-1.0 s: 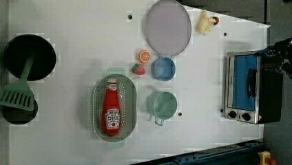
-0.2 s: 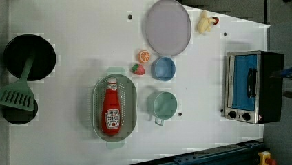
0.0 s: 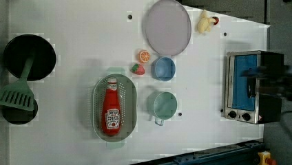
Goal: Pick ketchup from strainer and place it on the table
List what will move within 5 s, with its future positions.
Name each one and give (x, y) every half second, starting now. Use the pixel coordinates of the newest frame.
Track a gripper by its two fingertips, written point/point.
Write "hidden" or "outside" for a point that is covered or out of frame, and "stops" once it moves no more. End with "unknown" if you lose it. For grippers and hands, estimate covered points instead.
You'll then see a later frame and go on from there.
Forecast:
red ketchup bottle: (111, 108) (111, 108) (111, 108) (111, 108) (111, 108) (111, 109) (116, 111) (141, 99) (166, 87) (190, 76) (201, 77)
black robot gripper: (241, 74)/(256, 90) (154, 107)/(169, 110) (115, 120)/(129, 128) (106, 117)/(120, 119) (102, 115)/(118, 116) (101, 113)/(117, 114) (106, 114)/(120, 115) (131, 100)/(146, 103) (156, 86)/(172, 92) (180, 73)/(198, 80) (192, 73)/(209, 82)

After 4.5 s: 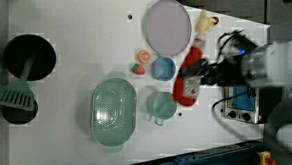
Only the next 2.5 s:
red ketchup bottle: (189, 76) (201, 77) (212, 78) (213, 81) (198, 86) (193, 90)
black robot gripper: (179, 73)/(198, 80) (192, 73)/(209, 82) (204, 74)/(220, 83) (208, 78)/(221, 86) (194, 79)/(207, 89) (194, 78)/(207, 89)

